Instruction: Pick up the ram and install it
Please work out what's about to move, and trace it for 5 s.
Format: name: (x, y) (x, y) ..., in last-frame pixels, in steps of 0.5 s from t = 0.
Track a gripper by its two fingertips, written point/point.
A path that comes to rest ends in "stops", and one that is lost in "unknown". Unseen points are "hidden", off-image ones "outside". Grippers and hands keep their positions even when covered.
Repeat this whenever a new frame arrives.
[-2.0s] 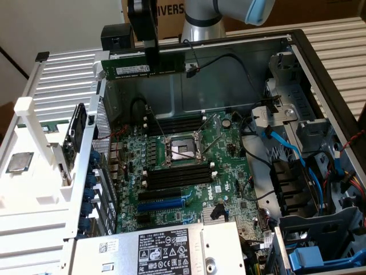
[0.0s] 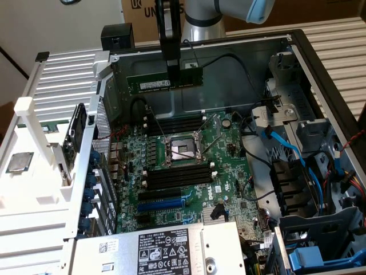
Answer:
green RAM stick: (165, 81) (166, 83) (167, 86) (168, 88) (169, 91) (170, 95) (172, 102) (174, 112) (175, 117) (175, 122) (176, 126)
black two-finger gripper: (174, 81)/(174, 78) (175, 83)/(175, 80) (176, 86)/(175, 83) (177, 88)/(176, 85) (177, 91)/(177, 88) (179, 94)/(178, 92) (181, 101)/(180, 98) (183, 111)/(182, 108) (183, 116)/(183, 114) (184, 121)/(183, 118) (185, 125)/(184, 122)

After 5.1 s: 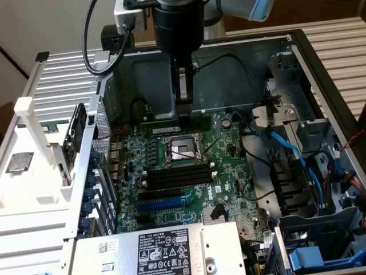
green RAM stick: (176, 127) (176, 128) (176, 129) (177, 130) (177, 132) (177, 134) (177, 136) (178, 142) (178, 144) (178, 147) (178, 150)
black two-finger gripper: (185, 126)/(184, 123) (185, 127)/(184, 124) (185, 128)/(184, 125) (185, 129)/(184, 127) (185, 131)/(184, 128) (185, 133)/(184, 131) (185, 136)/(185, 133) (186, 142)/(186, 139) (186, 144)/(186, 141) (187, 147)/(186, 144) (187, 150)/(186, 148)

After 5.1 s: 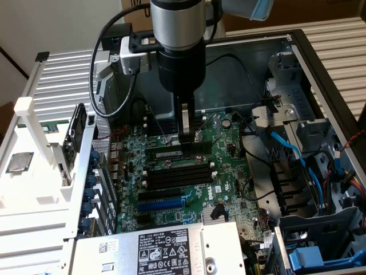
green RAM stick: (178, 151) (179, 154) (179, 156) (180, 159) (180, 161) (180, 162) (180, 164) (180, 165) stops
black two-finger gripper: (187, 151)/(186, 148) (187, 154)/(187, 151) (188, 156)/(187, 154) (188, 159)/(188, 156) (188, 161)/(188, 158) (188, 162)/(188, 159) (188, 164)/(188, 161) (188, 165)/(188, 162) (188, 166)/(187, 163) stops

